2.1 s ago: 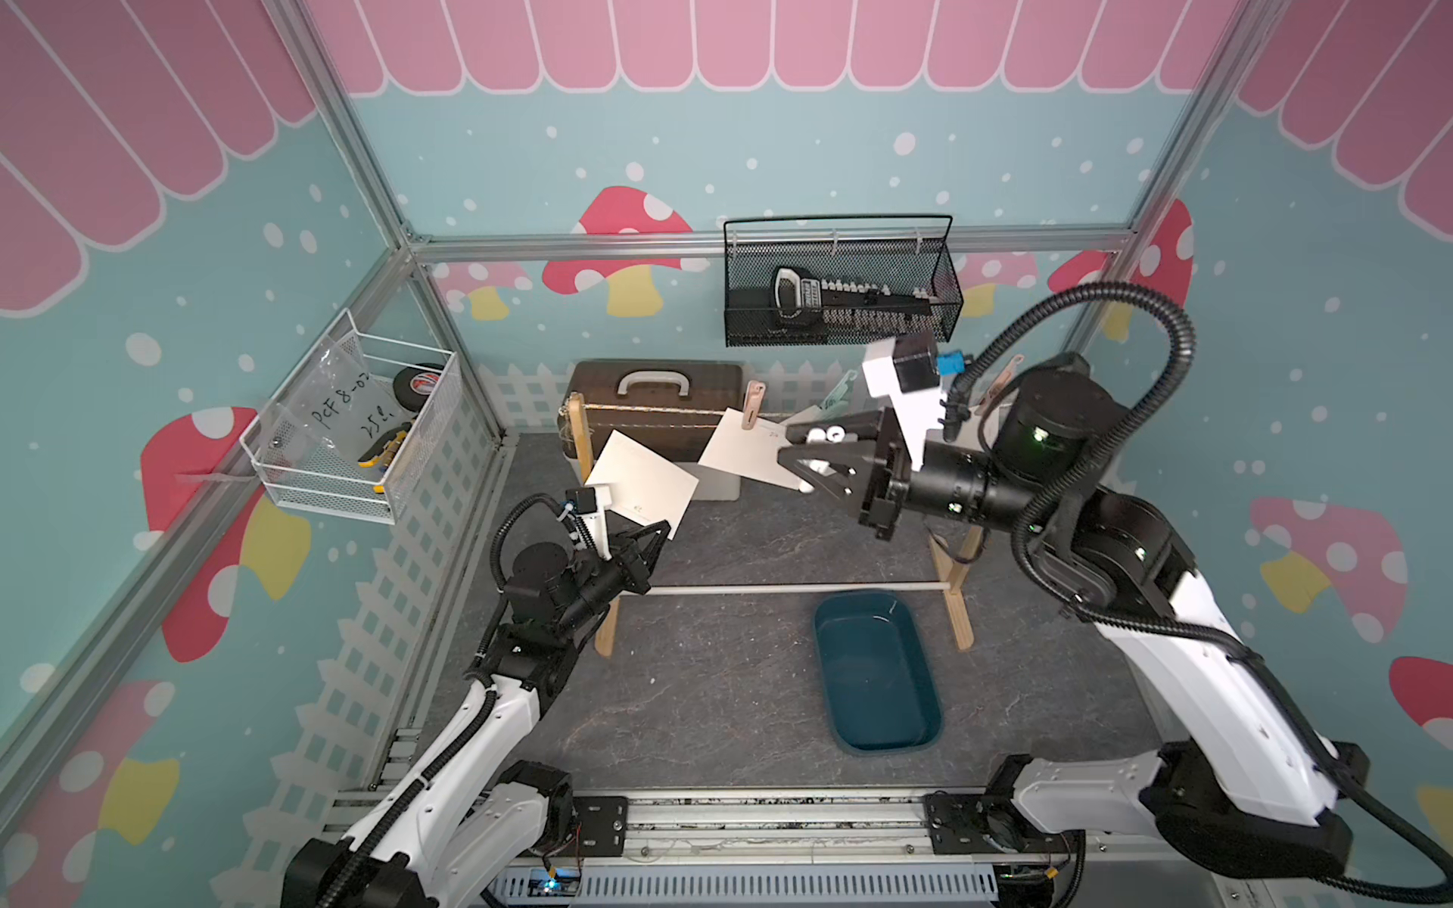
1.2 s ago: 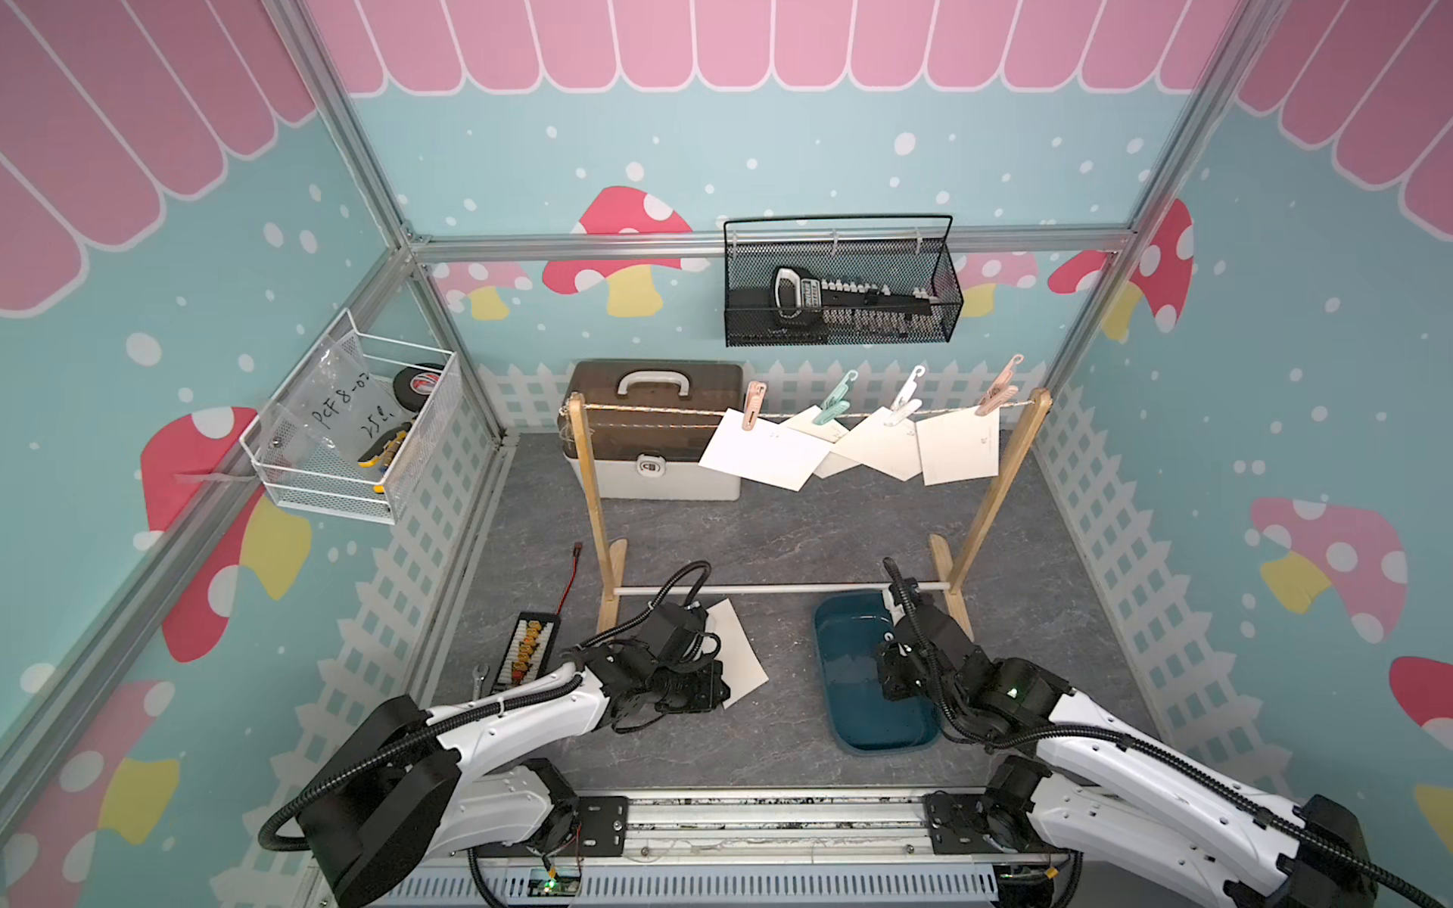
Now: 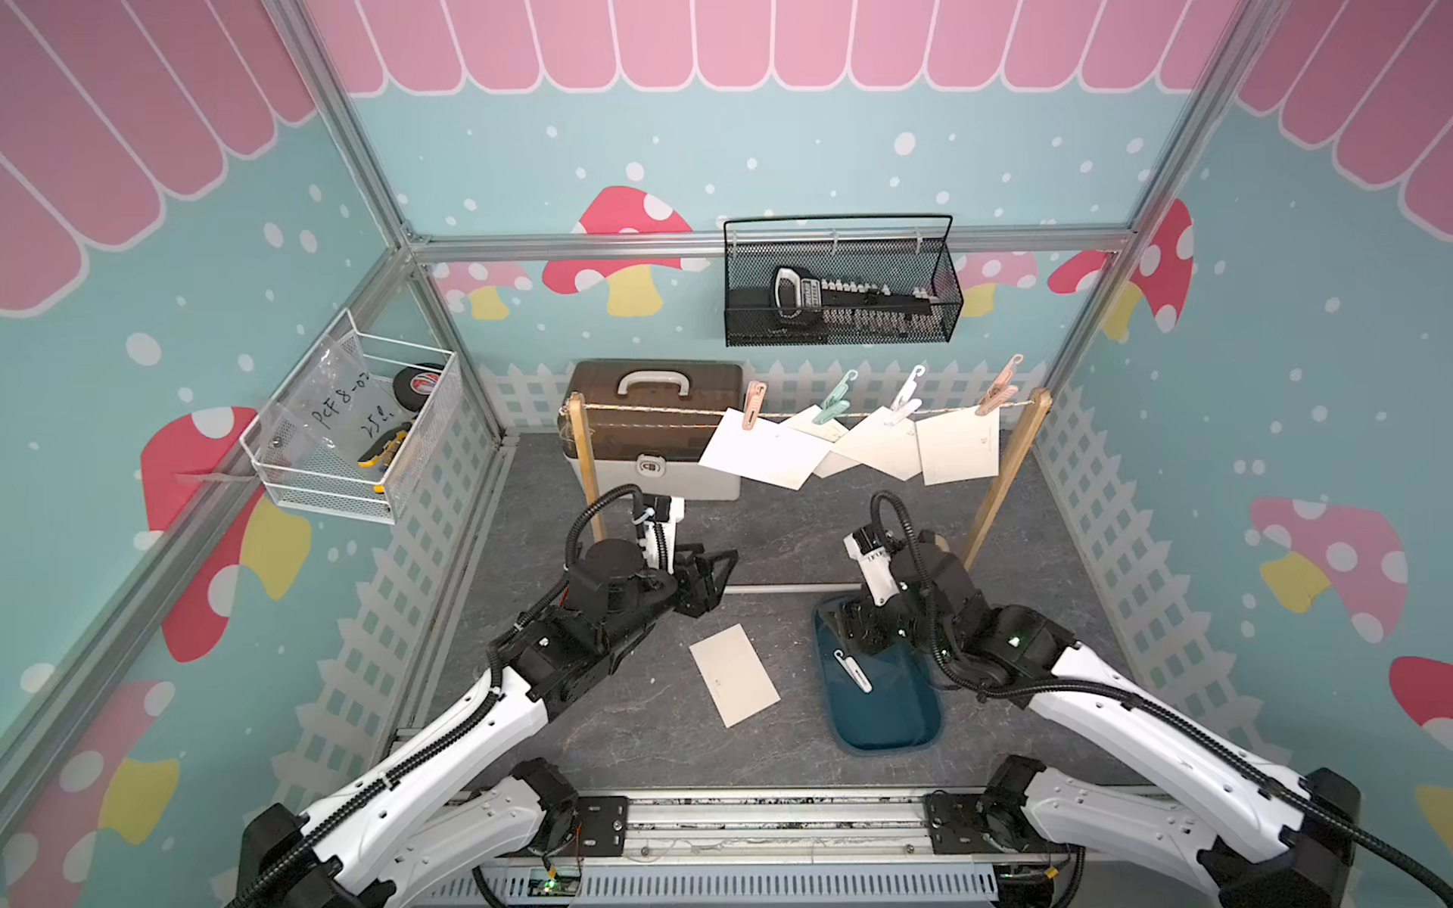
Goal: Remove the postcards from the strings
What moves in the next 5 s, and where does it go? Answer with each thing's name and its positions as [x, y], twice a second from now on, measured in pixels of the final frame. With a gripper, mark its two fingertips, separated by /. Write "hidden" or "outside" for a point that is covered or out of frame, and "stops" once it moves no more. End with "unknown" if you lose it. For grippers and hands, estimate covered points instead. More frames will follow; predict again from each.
robot's left gripper: [703, 548]/[735, 555] [731, 472]/[760, 487] [737, 449]/[758, 468] [740, 457]/[747, 465] stops
robot's right gripper: [820, 611]/[860, 593] [825, 444]/[856, 403] [774, 400]/[791, 362] [751, 420]/[768, 381] [743, 410]/[767, 374] [742, 408]/[770, 370] [729, 408]/[758, 372] [726, 408]/[756, 373] [725, 406]/[756, 371] [725, 407]/[750, 376] [741, 410]/[757, 379]

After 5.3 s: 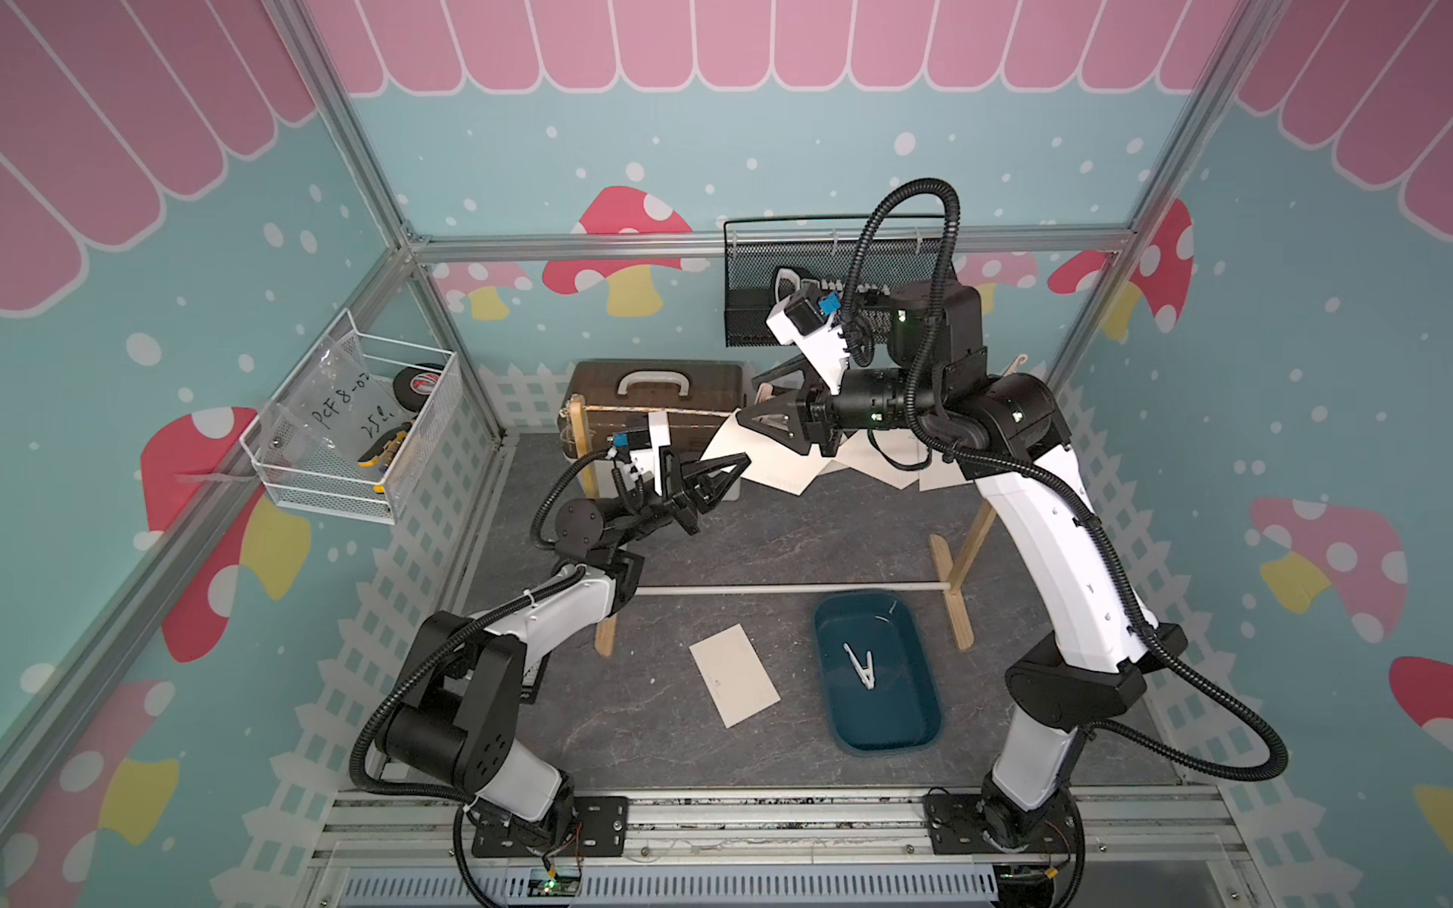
cream postcard: [767, 452] [767, 451] [767, 449] [762, 464] [758, 504] [753, 594] [748, 665] [743, 686] stops
pink clothespin: [763, 400] [763, 403] [763, 406] [801, 398] [857, 442] [877, 577] [885, 652] [887, 665] stops
robot's left gripper: [748, 457]/[748, 458] [747, 454]/[747, 454] [748, 453]/[748, 453] [747, 465]/[747, 465] [735, 507]/[735, 507] [747, 607]/[747, 607] [735, 668]/[735, 668] [715, 675]/[728, 674] [684, 637]/[715, 637] [711, 557]/[737, 565] [754, 488]/[782, 511]
robot's right gripper: [739, 417]/[754, 388] [743, 404]/[750, 388] [745, 395]/[750, 385] [766, 348]/[771, 342] [866, 414]/[872, 408] [872, 575]/[878, 572] [874, 643]/[880, 642] [876, 653]/[882, 653] [867, 658]/[885, 657] [857, 604]/[881, 598] [860, 498]/[883, 466]

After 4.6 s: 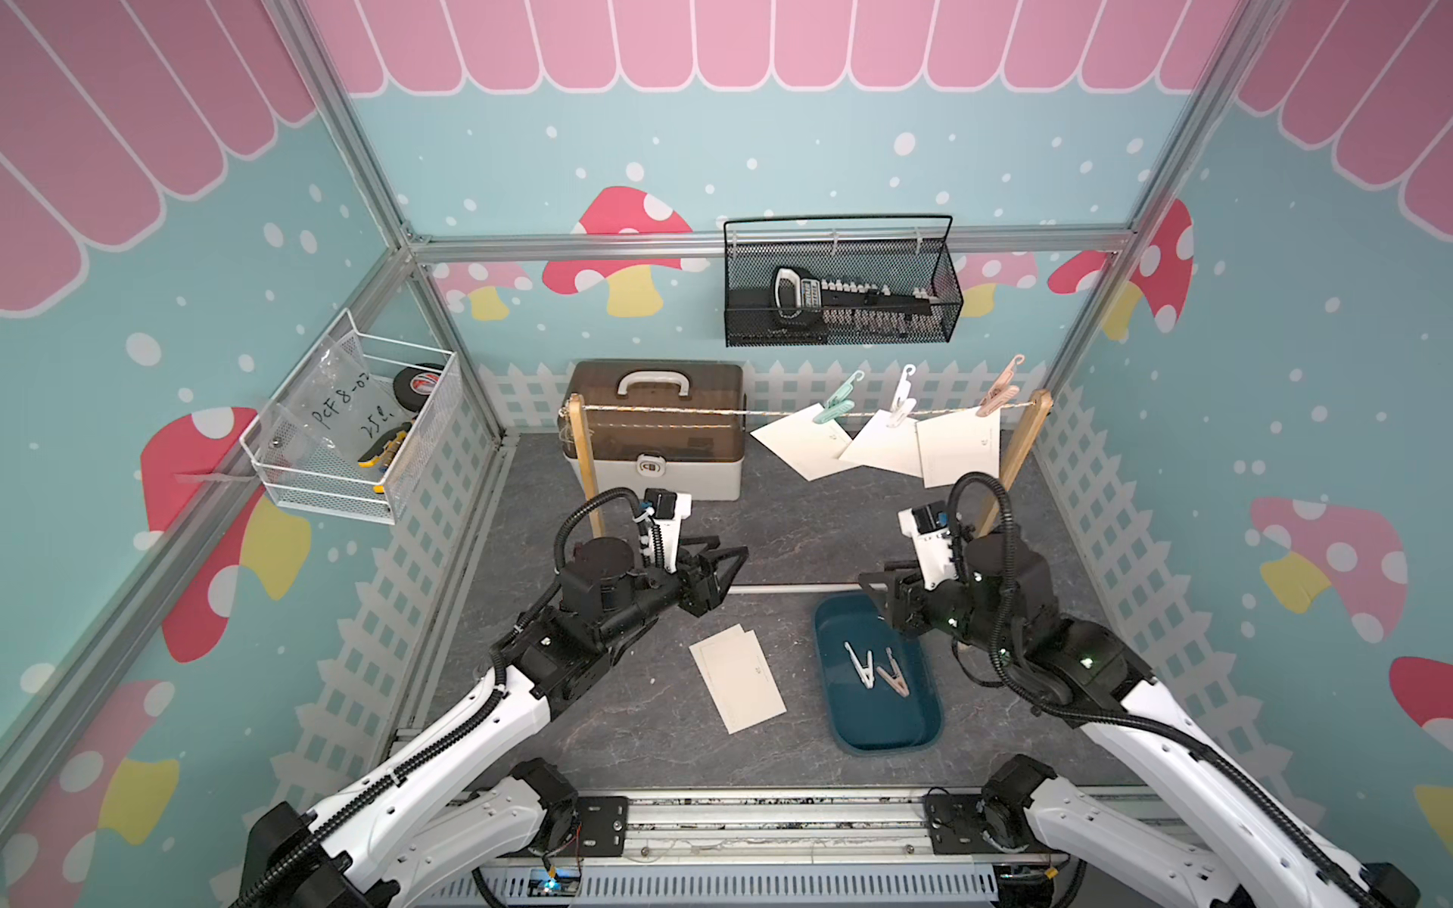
cream postcard: [888, 443] [888, 443] [888, 443] [889, 444] [894, 450] [906, 460] [919, 459] [917, 462] stops
cream postcard: [958, 447] [958, 447] [958, 447] [959, 449] [962, 458] [976, 473] [994, 480] [991, 482] [983, 482] stops
robot's left gripper: [719, 540]/[746, 551] [759, 478]/[788, 503] [785, 446]/[812, 471] [805, 449]/[813, 460] [814, 463]/[816, 466] [819, 460]/[819, 461] stops
robot's right gripper: [860, 578]/[883, 569] [856, 481]/[880, 443] [859, 428]/[881, 392] [862, 430]/[882, 393] [843, 424]/[862, 390] [837, 409]/[858, 375] [826, 404]/[847, 373] [822, 405]/[839, 372] stops

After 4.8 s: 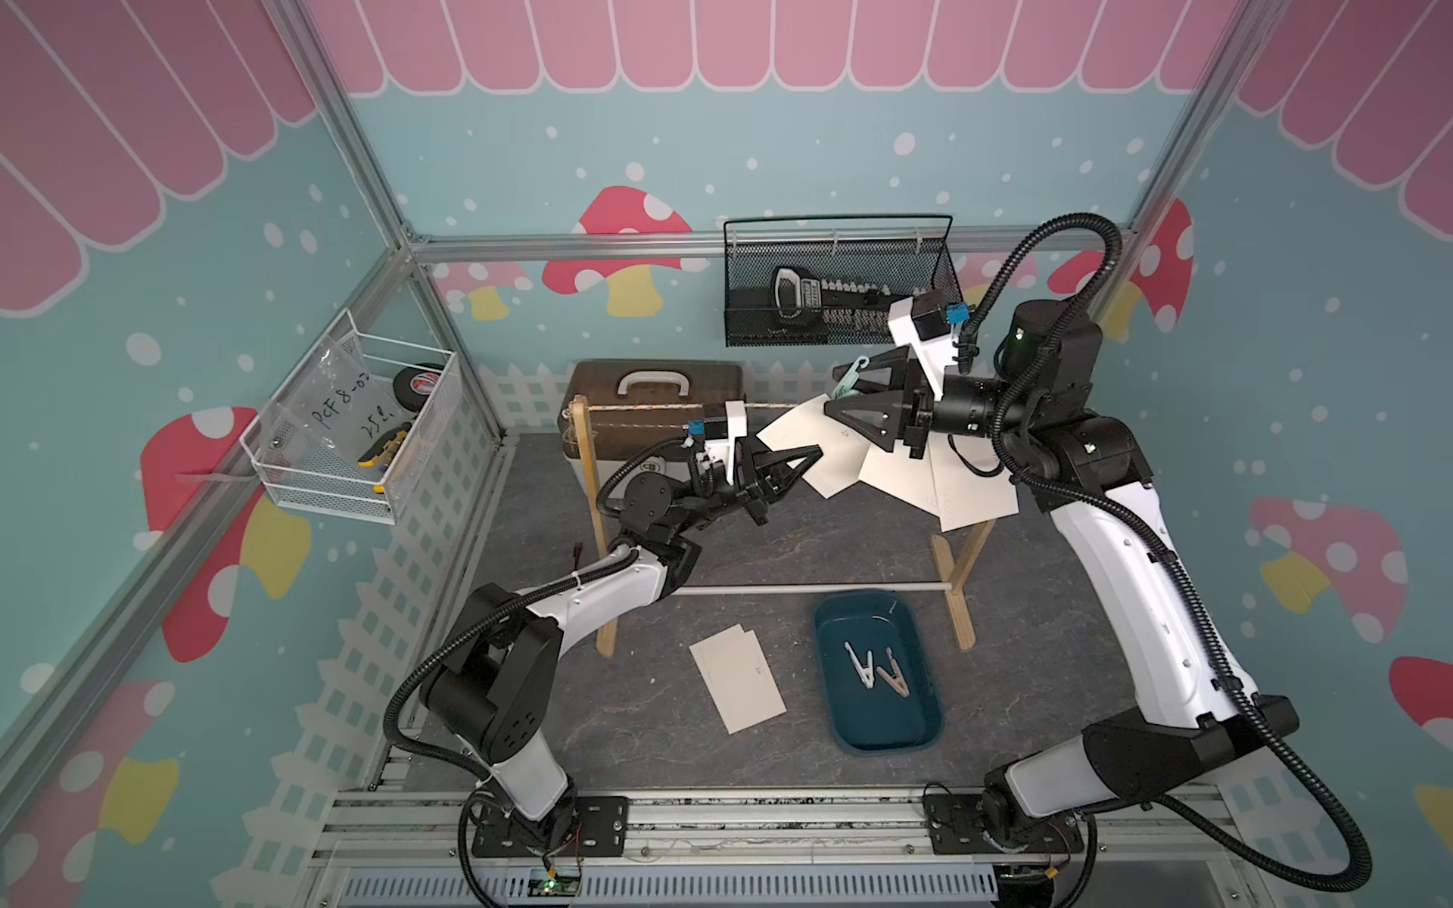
cream postcard: [815, 447] [817, 447] [815, 447] [788, 474] [770, 597] [754, 683] [748, 698] stops
mint green clothespin: [847, 381] [847, 389] [854, 383] [920, 449] [912, 589] [902, 639] [893, 662] [886, 674] stops
robot's left gripper: [821, 451]/[821, 451] [823, 450]/[823, 450] [826, 455]/[826, 455] [792, 477]/[792, 478] [763, 595]/[763, 595] [753, 688]/[753, 688] [728, 698]/[743, 696] [683, 669]/[723, 667] [714, 570]/[752, 580] [803, 466]/[839, 492] [853, 449]/[881, 476]
robot's right gripper: [826, 407]/[834, 377] [830, 395]/[835, 380] [835, 386]/[840, 374] [907, 416]/[912, 403] [900, 585]/[906, 580] [889, 635]/[896, 635] [878, 655]/[886, 655] [865, 661]/[882, 661] [866, 588]/[893, 580] [914, 482]/[947, 457] [937, 386]/[969, 354]

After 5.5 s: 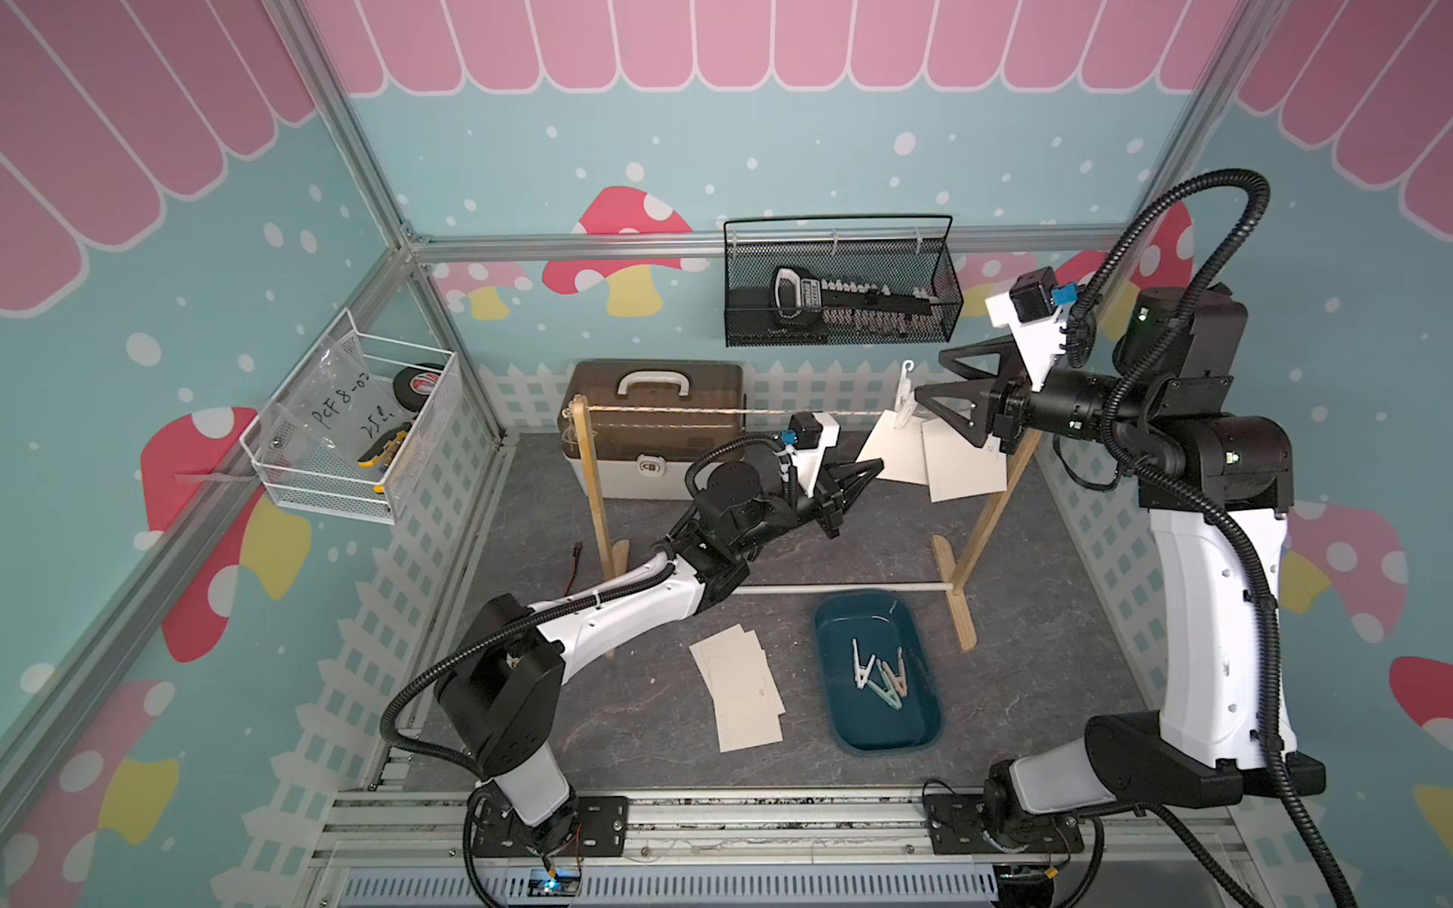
white clothespin: [906, 395] [900, 386] [899, 381] [901, 379] [903, 383] [904, 388] [904, 393] [904, 398] [904, 393] [915, 377] [949, 359]
robot's right gripper: [918, 392]/[940, 361] [909, 398]/[932, 367] [894, 394]/[914, 361] [879, 390]/[896, 359] [880, 392]/[893, 362] [883, 400]/[893, 373] [885, 397]/[892, 377] [887, 390]/[891, 379] [890, 382]/[894, 374] [896, 365]/[900, 360] [943, 334]/[949, 329]

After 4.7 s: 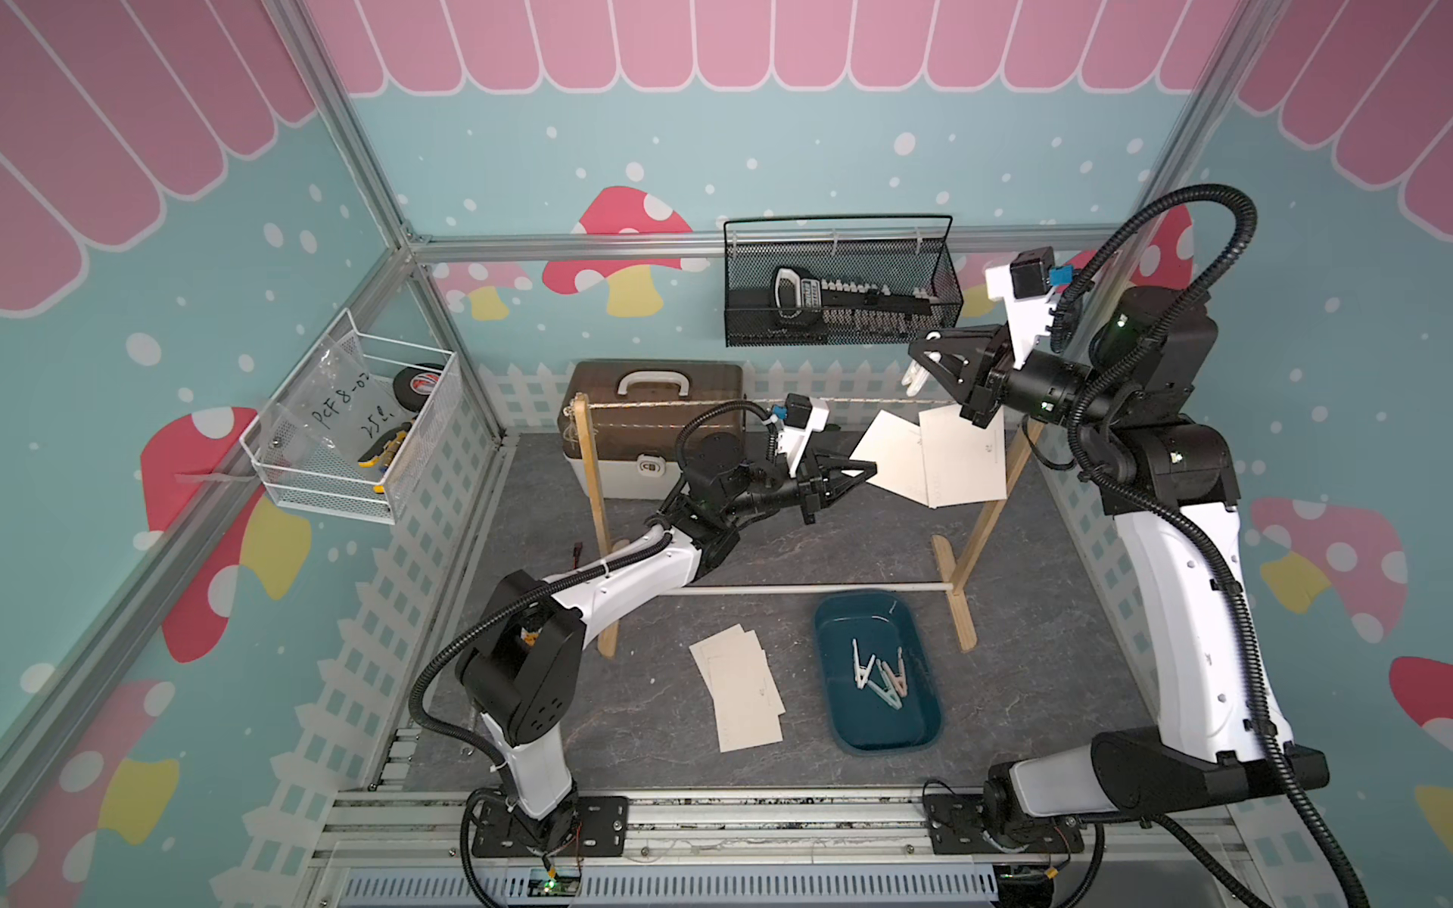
cream postcard: [897, 459] [868, 490] [808, 561] [749, 665] [751, 690] stops
white clothespin: [922, 368] [954, 419] [936, 556] [869, 670] [872, 674] [874, 672] [865, 654] [837, 646] stops
robot's left gripper: [875, 467]/[875, 468] [849, 488]/[850, 488] [765, 568]/[765, 569] [733, 658]/[733, 658] [728, 676]/[729, 676] [704, 665]/[729, 670] [707, 613]/[746, 622] [774, 526]/[808, 548] [869, 469]/[902, 498] [922, 460]/[953, 488] [952, 475]/[955, 478]
robot's right gripper: [912, 346]/[916, 341] [960, 384]/[965, 380] [926, 539]/[929, 537] [859, 647]/[863, 645] [863, 655]/[868, 654] [861, 653]/[867, 653] [845, 644]/[863, 642] [856, 574]/[884, 559] [949, 455]/[986, 435] [1032, 394]/[1065, 374] [1052, 378]/[1080, 350]

